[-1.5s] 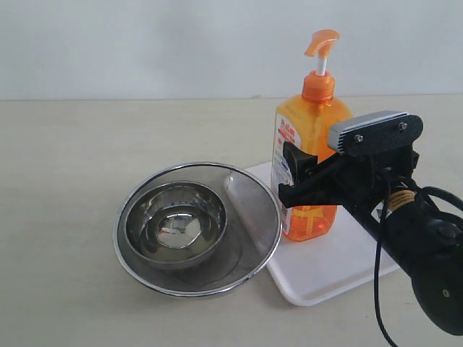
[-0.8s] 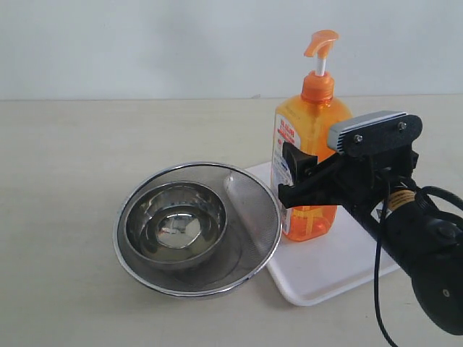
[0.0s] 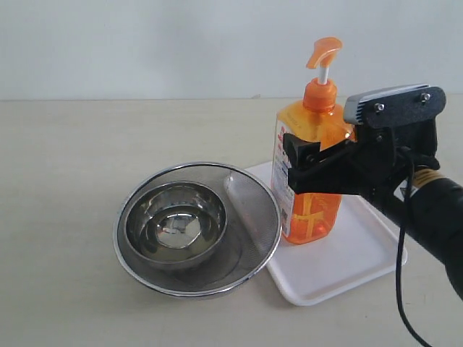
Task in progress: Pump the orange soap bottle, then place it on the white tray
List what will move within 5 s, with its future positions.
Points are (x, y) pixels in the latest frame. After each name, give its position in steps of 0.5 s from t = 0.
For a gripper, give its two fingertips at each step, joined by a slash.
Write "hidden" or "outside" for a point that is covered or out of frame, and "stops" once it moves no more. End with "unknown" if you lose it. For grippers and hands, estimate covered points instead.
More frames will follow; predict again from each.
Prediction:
orange soap pump bottle: (313, 160) (313, 160) (313, 160) (313, 160) (313, 160) (313, 160) (313, 160) (307, 161) (302, 161) stops
white rectangular tray: (318, 230) (318, 230) (318, 230) (318, 230) (318, 230) (318, 230) (318, 230) (313, 231) (309, 232) stops
robot's right gripper: (287, 139)/(348, 123) (297, 135)/(361, 119) (318, 193)/(381, 176) (333, 259)/(383, 243) (431, 202)/(431, 202) (414, 214)/(414, 214) (409, 239)/(409, 239) (401, 254)/(401, 254) (402, 246)/(402, 246) (352, 217)/(352, 217) (319, 253)/(319, 253)

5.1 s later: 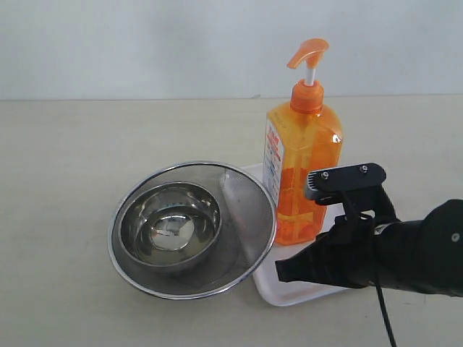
robot's right gripper: (314, 253)/(314, 253) (293, 236)/(293, 236) (274, 223)/(274, 223) (298, 206)/(298, 206) (320, 231)/(320, 231) (320, 228)/(320, 228) (414, 233)/(414, 233) outside outside outside outside

